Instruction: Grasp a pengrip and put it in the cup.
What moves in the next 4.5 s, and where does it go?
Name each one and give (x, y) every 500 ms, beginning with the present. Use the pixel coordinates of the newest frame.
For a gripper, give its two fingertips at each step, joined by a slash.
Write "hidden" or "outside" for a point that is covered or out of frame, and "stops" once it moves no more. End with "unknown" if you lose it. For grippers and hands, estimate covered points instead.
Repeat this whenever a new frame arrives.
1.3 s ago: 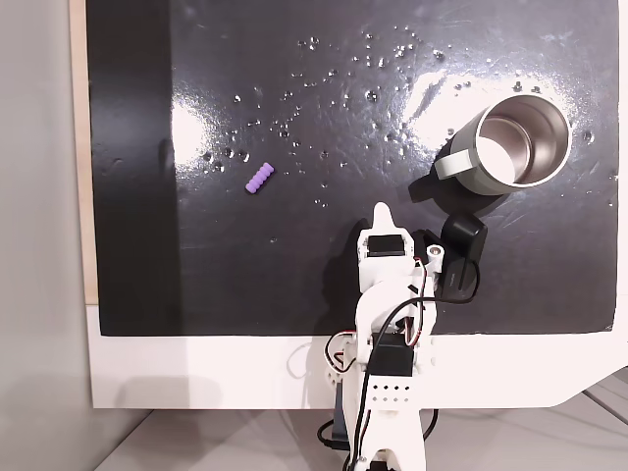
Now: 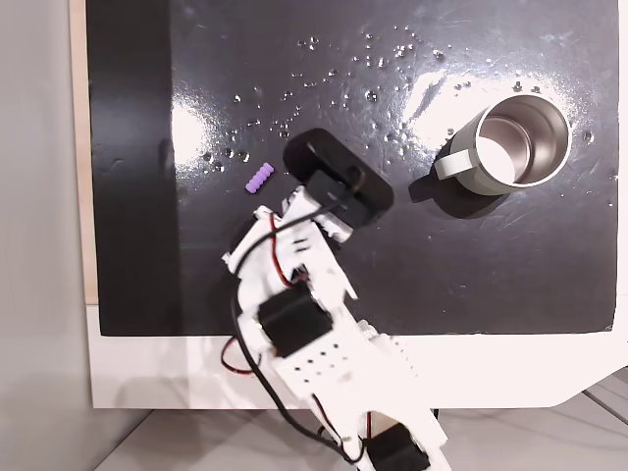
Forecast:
purple pen grip: (259, 178) hidden hidden hidden hidden hidden hidden hidden hidden (512, 143)
gripper: (274, 229)/(271, 226) (253, 232)/(244, 224) (248, 219)/(231, 205) (262, 200)/(239, 189) (277, 177)/(253, 168) (284, 181)/(262, 173) (285, 180)/(284, 180) (303, 175)/(302, 175) (406, 188)/(405, 187) (537, 141)/(536, 140)

